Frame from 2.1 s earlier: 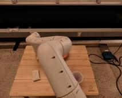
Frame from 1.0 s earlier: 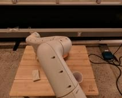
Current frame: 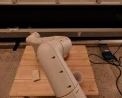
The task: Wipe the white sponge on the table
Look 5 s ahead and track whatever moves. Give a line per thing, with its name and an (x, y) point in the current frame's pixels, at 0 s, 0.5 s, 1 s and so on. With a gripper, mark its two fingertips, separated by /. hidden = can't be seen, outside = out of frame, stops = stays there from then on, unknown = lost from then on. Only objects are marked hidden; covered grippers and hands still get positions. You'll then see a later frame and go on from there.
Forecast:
white sponge: (36, 75) (36, 75) (36, 75) (36, 75) (36, 75) (37, 75) (40, 73) (41, 70) (36, 70) (32, 71) (31, 73)
robot's right gripper: (36, 59)/(47, 55) (35, 60)/(46, 56) (29, 68)/(41, 63) (28, 78)/(41, 72) (30, 79)/(43, 73) (34, 77)/(40, 75) (39, 73)/(40, 73) (42, 69)/(42, 69) (37, 69)/(37, 69) (31, 73)/(31, 72) (31, 74)/(31, 73)

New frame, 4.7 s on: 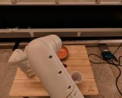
white sponge: (31, 72) (31, 73) (33, 73) (39, 72) (45, 70) (48, 69) (41, 68) (34, 68) (35, 72) (38, 75) (40, 72)
robot's right gripper: (30, 73)/(31, 72) (31, 74)/(31, 73) (33, 74)/(34, 74) (35, 74)/(36, 74) (46, 71)/(47, 71) (48, 69)/(49, 69) (40, 65)/(41, 65) (33, 68)/(34, 68) (30, 75)/(31, 74) (36, 75)/(37, 75) (38, 73)/(44, 70)

